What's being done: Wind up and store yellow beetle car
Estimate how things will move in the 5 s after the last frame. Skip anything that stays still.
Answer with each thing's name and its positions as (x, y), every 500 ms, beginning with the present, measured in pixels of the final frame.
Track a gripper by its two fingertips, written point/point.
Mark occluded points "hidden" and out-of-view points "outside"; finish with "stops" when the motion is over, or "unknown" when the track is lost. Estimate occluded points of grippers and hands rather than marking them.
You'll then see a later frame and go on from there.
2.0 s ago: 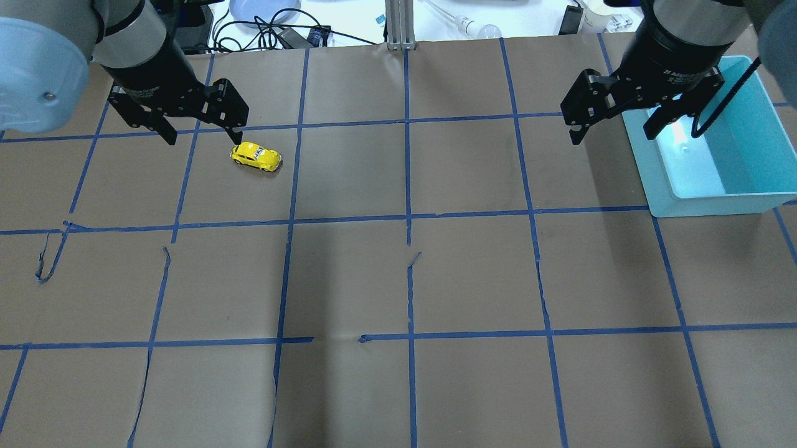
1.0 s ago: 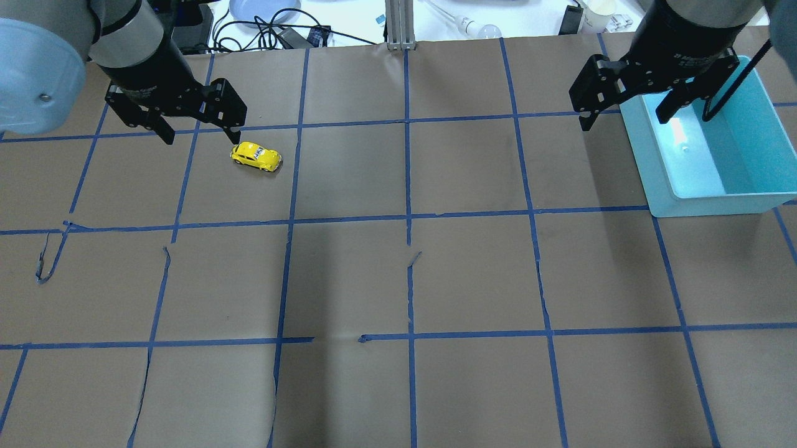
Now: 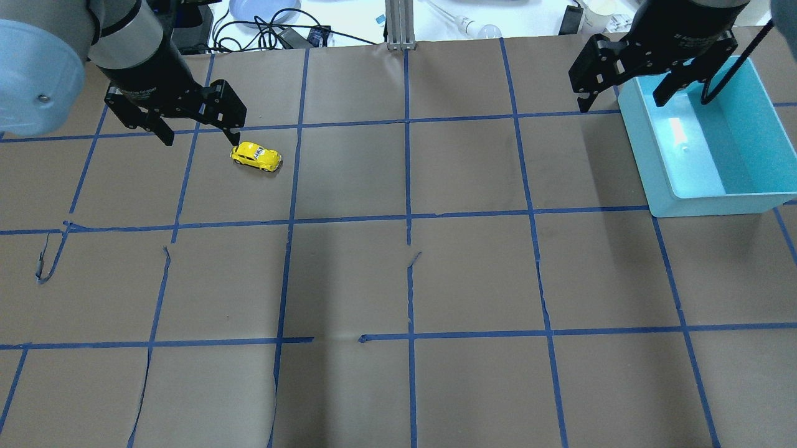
yellow beetle toy car: (255, 157) (255, 157) (255, 157) (255, 157) (255, 157) (255, 157) (255, 157) (255, 157) (255, 157) (259, 152) (273, 146)
robot's left gripper: (175, 142)/(236, 140) (175, 142)/(236, 140) (175, 142)/(235, 140) (163, 141)/(222, 135) (172, 141)/(221, 113) (205, 153)/(232, 114) (229, 162)/(248, 125) (241, 172)/(259, 138) (246, 175)/(262, 142) (252, 162)/(260, 143) (259, 152)/(264, 135)

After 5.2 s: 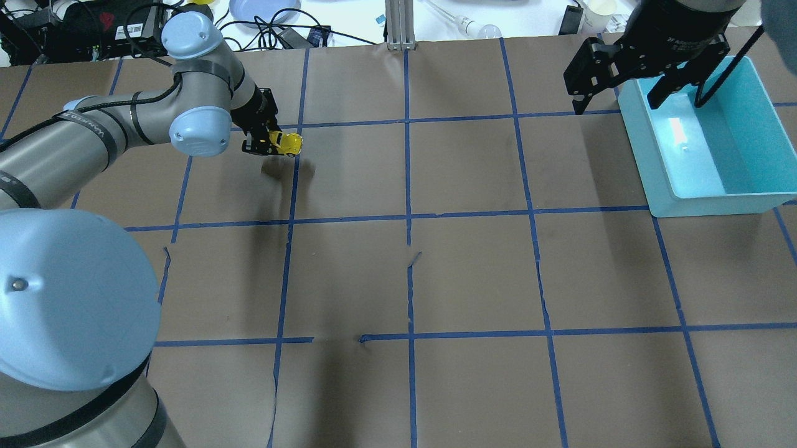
yellow beetle toy car: (278, 143) (310, 149) (315, 156) (299, 159) (278, 160) (253, 161) (224, 162) (207, 162) (208, 162) (211, 160) (224, 152)
robot's left gripper: (277, 152)/(281, 135) (315, 160)/(315, 143) (315, 166)/(315, 150) (304, 167)/(305, 151) (274, 168)/(276, 151) (252, 170)/(255, 154) (220, 171)/(225, 155) (197, 170)/(202, 154) (189, 170)/(197, 135) (194, 173)/(202, 141) (211, 161)/(214, 144)

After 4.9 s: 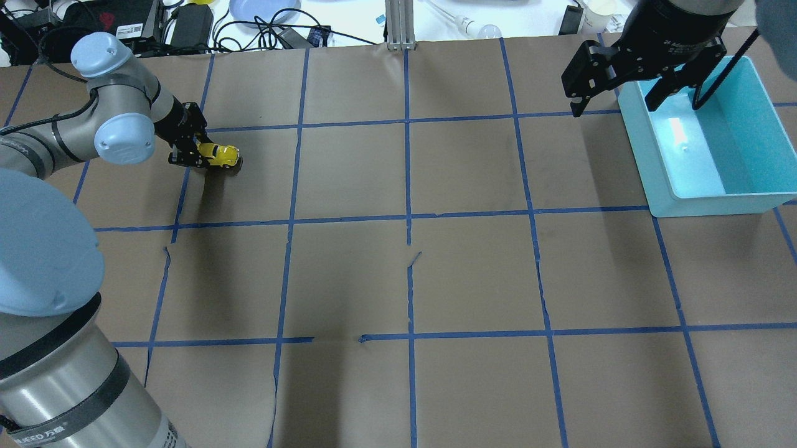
yellow beetle toy car: (214, 156) (257, 143) (298, 148) (291, 154) (270, 154) (245, 155) (224, 156) (278, 155) (336, 154) (511, 149) (594, 147)
robot's left gripper: (208, 164)/(211, 147) (256, 152)/(257, 134) (294, 159)/(295, 142) (286, 164)/(288, 147) (264, 163)/(266, 147) (237, 165)/(240, 148) (218, 166)/(220, 149) (212, 170)/(216, 140) (203, 157)/(210, 122) (176, 134)/(202, 101) (120, 88)/(169, 64)

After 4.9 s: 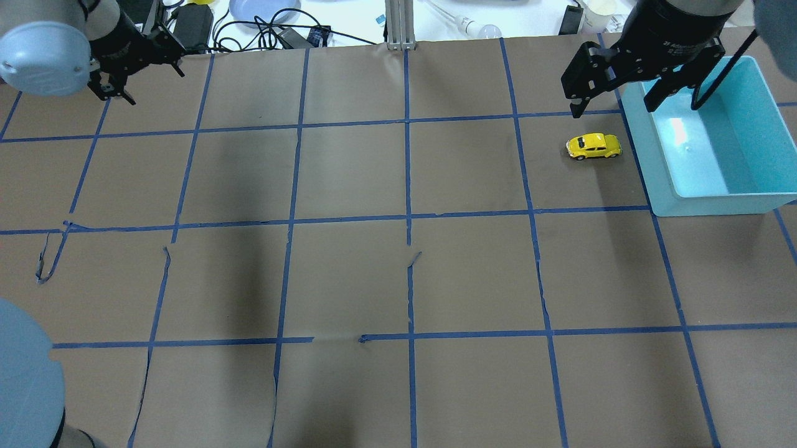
yellow beetle toy car: (594, 147) (594, 147) (594, 147) (594, 147) (594, 147) (597, 141) (600, 136) (606, 127) (643, 94) (712, 126) (712, 153)
robot's left gripper: (135, 101)/(179, 75) (105, 67)/(164, 54) (151, 86)/(211, 85) (173, 112)/(231, 112) (184, 120)/(240, 118) (184, 123)/(241, 122) (183, 124)/(239, 125) (174, 121)/(231, 122) stops
robot's right gripper: (577, 112)/(645, 106) (586, 122)/(641, 97) (625, 136)/(645, 98) (628, 146)/(621, 109) (611, 157)/(604, 123) (604, 163)/(597, 129) (602, 161)/(597, 137) (610, 138)/(607, 120) (650, 102)/(647, 83) (724, 134)/(719, 116) (724, 163)/(717, 145)

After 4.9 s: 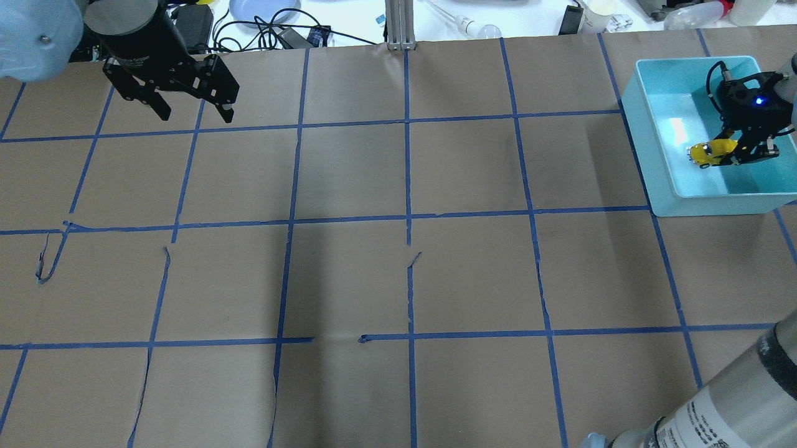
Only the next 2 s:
yellow beetle toy car: (716, 152) (699, 156) stops
robot's left gripper: (171, 118)/(229, 118) (171, 117)/(228, 118) (169, 116)/(227, 116) (164, 114)/(222, 114) (154, 115)/(212, 115)
robot's right gripper: (728, 159)/(721, 141) (713, 164)/(706, 146) (715, 132)/(724, 92) (588, 94)/(626, 62) (527, 90)/(586, 77)

